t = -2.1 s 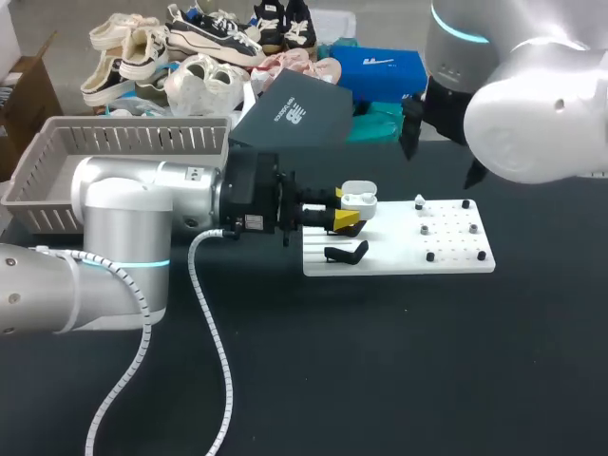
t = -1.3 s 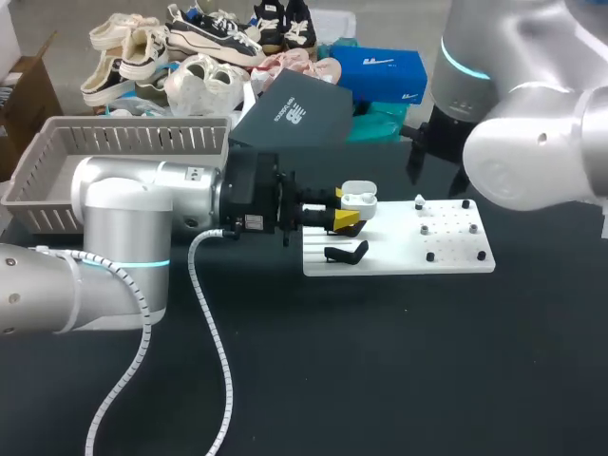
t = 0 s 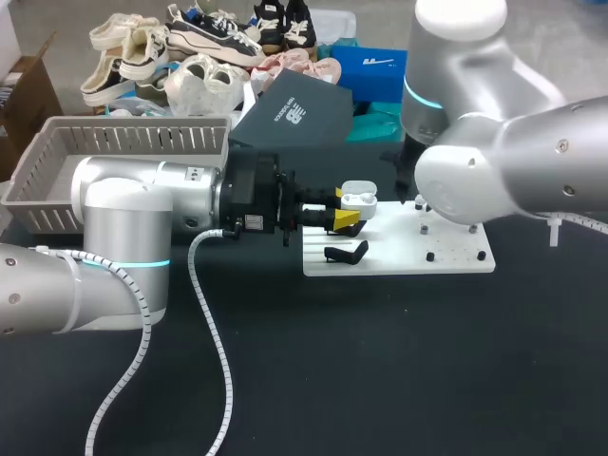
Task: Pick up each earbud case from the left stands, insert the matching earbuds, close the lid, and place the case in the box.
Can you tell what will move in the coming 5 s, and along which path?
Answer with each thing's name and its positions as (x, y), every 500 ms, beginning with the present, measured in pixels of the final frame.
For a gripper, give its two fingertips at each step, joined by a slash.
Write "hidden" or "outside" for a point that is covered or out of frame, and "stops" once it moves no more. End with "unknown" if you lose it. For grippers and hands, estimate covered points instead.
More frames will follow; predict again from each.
white earbud: (420, 200) (420, 200) (420, 200) (419, 200) (424, 188) (446, 162) (439, 155) (398, 165) (389, 164) (373, 169) (356, 174)
robot's right gripper: (408, 201)/(429, 208) (413, 199)/(428, 205) (413, 202)/(428, 207) (416, 203)/(424, 206) (418, 194)/(426, 197) (445, 162)/(454, 165) (442, 161)/(453, 163) (391, 167)/(402, 166) (390, 166)/(401, 165) (360, 165)/(370, 162) (353, 176)/(363, 174)

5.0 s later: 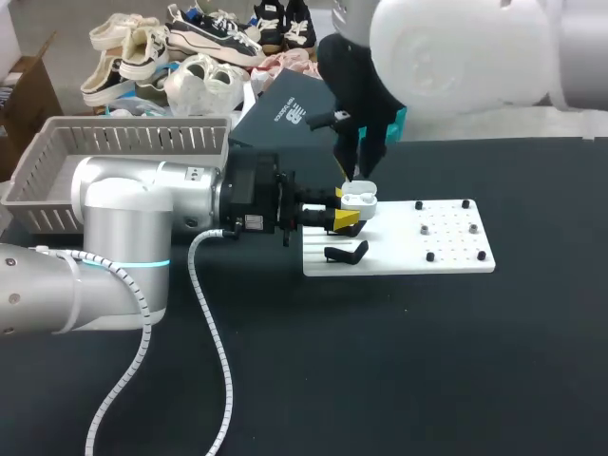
white earbud: (356, 174) (350, 177) (351, 181) (353, 189) (353, 190) (352, 191) stops
robot's right gripper: (353, 176)/(363, 174) (346, 179)/(356, 177) (348, 184)/(359, 183) (350, 194)/(361, 193) (349, 194)/(359, 193) (349, 194)/(359, 193) (347, 193)/(358, 192) (348, 196)/(358, 195) (348, 199)/(358, 198) (341, 198)/(364, 196) (336, 190)/(372, 186)

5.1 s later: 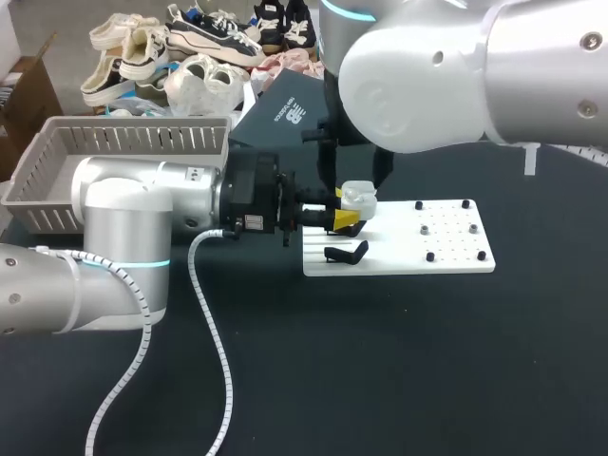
white earbud case: (359, 200) (359, 200) (359, 200) (359, 200) (359, 200) (359, 200) (359, 200) (359, 201) (350, 198) (268, 188) (219, 182)
robot's left gripper: (358, 204)/(358, 216) (358, 204)/(358, 216) (358, 204)/(358, 216) (358, 204)/(358, 216) (358, 204)/(358, 216) (358, 204)/(358, 216) (358, 204)/(358, 216) (358, 204)/(358, 216) (349, 197)/(350, 209) (271, 184)/(275, 194) (185, 178)/(192, 186)
robot's right gripper: (337, 188)/(375, 184) (356, 193)/(412, 188) (365, 200)/(419, 196) (360, 201)/(412, 196) (358, 190)/(419, 187) (370, 162)/(430, 163) (366, 178)/(424, 179) (367, 189)/(427, 190) (377, 169)/(439, 169) (395, 176)/(459, 175) (395, 176)/(460, 175)

